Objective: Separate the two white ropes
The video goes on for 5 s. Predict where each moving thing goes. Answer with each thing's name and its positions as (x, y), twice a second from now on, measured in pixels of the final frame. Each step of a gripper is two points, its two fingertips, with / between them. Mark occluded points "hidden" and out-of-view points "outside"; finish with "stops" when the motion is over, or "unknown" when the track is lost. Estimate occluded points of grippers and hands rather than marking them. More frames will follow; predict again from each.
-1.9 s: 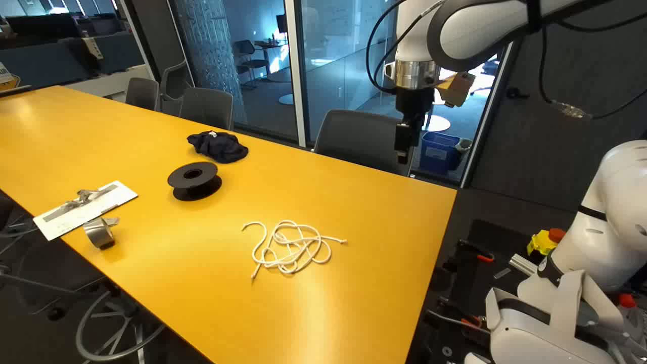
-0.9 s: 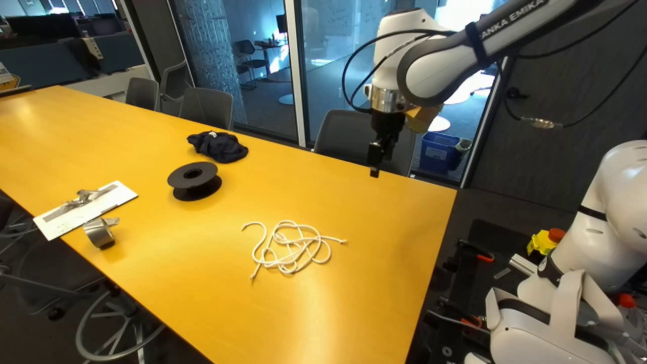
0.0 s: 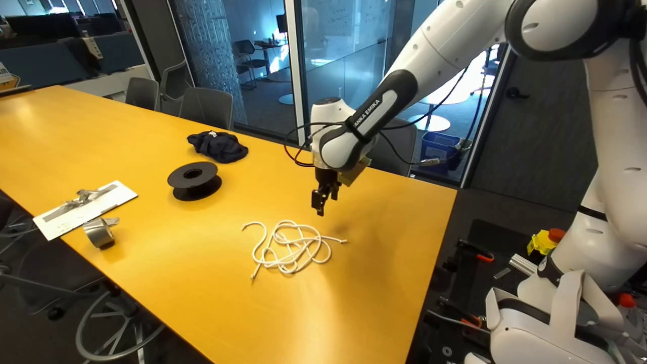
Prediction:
white rope: (291, 250) (291, 250) (291, 250) (291, 250) (291, 250) (291, 249) (292, 247) (295, 238) (299, 223) (311, 199) (317, 185)
white rope: (292, 247) (292, 247) (292, 247) (292, 247) (292, 247) (292, 247) (292, 245) (294, 239) (297, 228) stops
gripper: (334, 200)/(322, 215) (320, 213)/(307, 227) (317, 217)/(304, 231) (317, 218)/(305, 232) (318, 218)/(306, 232) (317, 219)/(307, 229) (312, 222)/(309, 224) (315, 218)/(315, 218) (322, 171)/(321, 172) (332, 117)/(332, 118) (347, 87)/(346, 88)

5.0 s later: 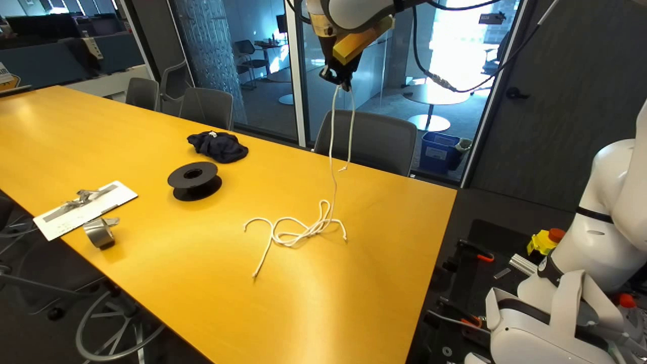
white rope: (317, 185) (329, 192) (333, 205) (337, 212) (340, 215) (342, 220) stops
gripper: (347, 87)/(346, 88) (376, 105)/(376, 106) (384, 132)/(384, 133) (398, 156)/(397, 157) (412, 164)/(411, 165) (419, 163)/(418, 164) (426, 165)/(419, 169) (422, 162)/(407, 172) (395, 173)/(382, 187) (360, 187)/(349, 202) (343, 191)/(331, 206)

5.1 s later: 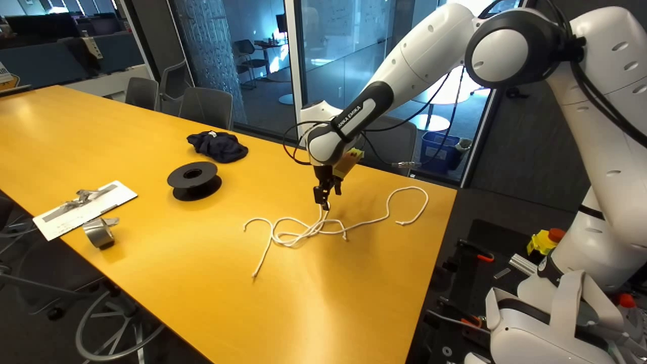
white rope: (299, 226) (299, 226) (299, 226) (299, 226) (299, 226) (299, 226) (299, 226) (299, 225) (300, 220) (300, 216) (302, 204)
gripper: (339, 195)/(328, 209) (321, 208)/(314, 225) (302, 215)/(303, 233) (291, 223)/(298, 242) (292, 227)/(300, 246) (295, 226)/(304, 245) (295, 228)/(303, 244) (297, 234)/(299, 240) (298, 236)/(299, 237) (296, 219)/(296, 220) (298, 185)/(298, 186)

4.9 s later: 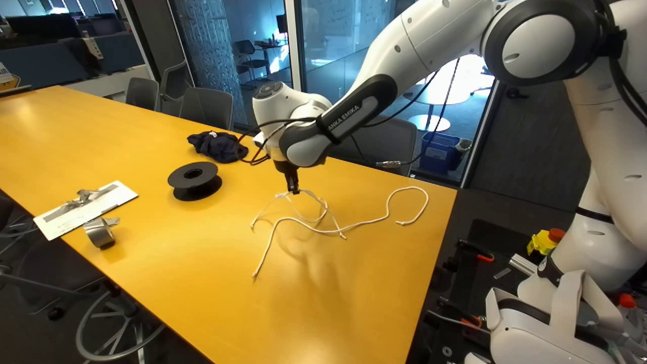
white rope: (301, 209) (306, 173) (316, 146) (333, 149) (346, 154) (334, 165) (321, 174) (324, 175) (330, 176) (334, 182) (334, 182)
gripper: (296, 191)/(297, 192) (308, 141)/(308, 142) (316, 116)/(316, 117) (336, 117)/(335, 118) (346, 126)/(345, 127) (331, 138)/(331, 139) (318, 148)/(317, 148) (325, 147)/(324, 148) (332, 150)/(332, 150) (338, 150)/(334, 157) (342, 149)/(332, 162)

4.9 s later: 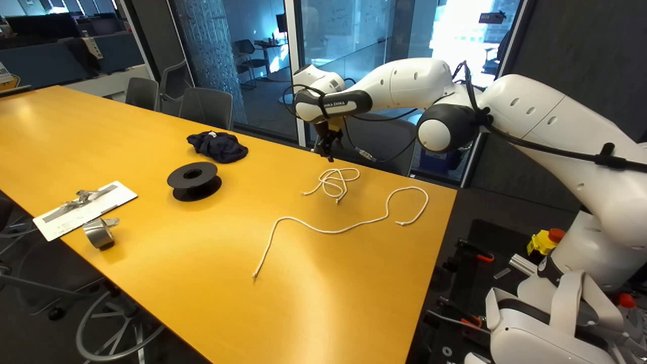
gripper: (342, 149)/(333, 161) (341, 150)/(330, 164) (348, 156)/(334, 166) (350, 165)/(334, 173) (351, 167)/(335, 174) (353, 168)/(335, 175) (354, 170)/(336, 176) (349, 174)/(341, 177) (343, 175)/(343, 175) (335, 171)/(334, 172) (329, 173)/(329, 174)

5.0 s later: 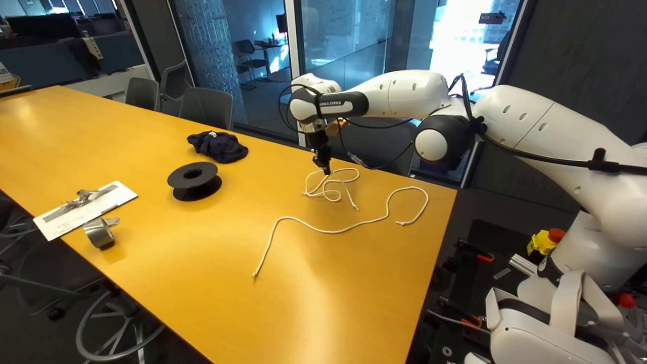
white rope: (333, 184) (336, 185) (336, 177) (335, 168) (342, 167) (350, 169) (354, 171) (358, 175) (360, 177) stops
gripper: (329, 173)/(329, 174) (340, 169)/(340, 170) (344, 149)/(345, 149) (339, 130)/(339, 130) (355, 130)/(355, 131) (375, 136)/(375, 137) (385, 141)/(385, 142) (393, 150)/(393, 150) (400, 156)/(400, 157) (398, 161)/(398, 161) (396, 167)/(396, 167)

